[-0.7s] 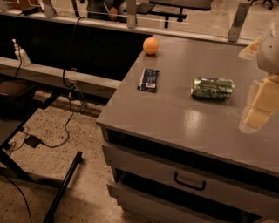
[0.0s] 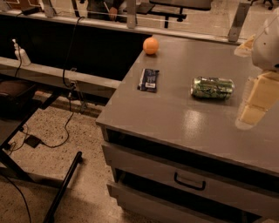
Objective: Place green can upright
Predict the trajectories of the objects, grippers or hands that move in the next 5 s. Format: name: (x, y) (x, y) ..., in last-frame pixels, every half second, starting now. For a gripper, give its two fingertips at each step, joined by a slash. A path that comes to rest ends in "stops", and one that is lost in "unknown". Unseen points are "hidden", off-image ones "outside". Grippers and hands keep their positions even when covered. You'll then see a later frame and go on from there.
green can: (212, 88) (212, 88) (212, 88) (212, 88) (212, 88) (213, 90) (214, 91) (211, 83) (206, 75) (200, 73) (193, 73)
robot gripper: (242, 126)/(236, 52) (223, 114)/(213, 50) (208, 106)/(196, 52) (200, 103)/(188, 58) (198, 104)/(190, 64) (199, 104)/(195, 74) (200, 105)/(201, 84) (197, 95)/(197, 75) (191, 84)/(192, 66) (185, 76)/(187, 59) (182, 72)/(184, 55)

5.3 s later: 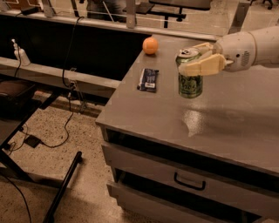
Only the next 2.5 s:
green can: (190, 73) (187, 85) (186, 90) (186, 93) (188, 100) (189, 105)
robot gripper: (180, 70)/(182, 53) (178, 85)/(179, 66) (177, 90)/(178, 71) (179, 95)/(180, 70) (189, 109)/(186, 66) (195, 118)/(191, 63)

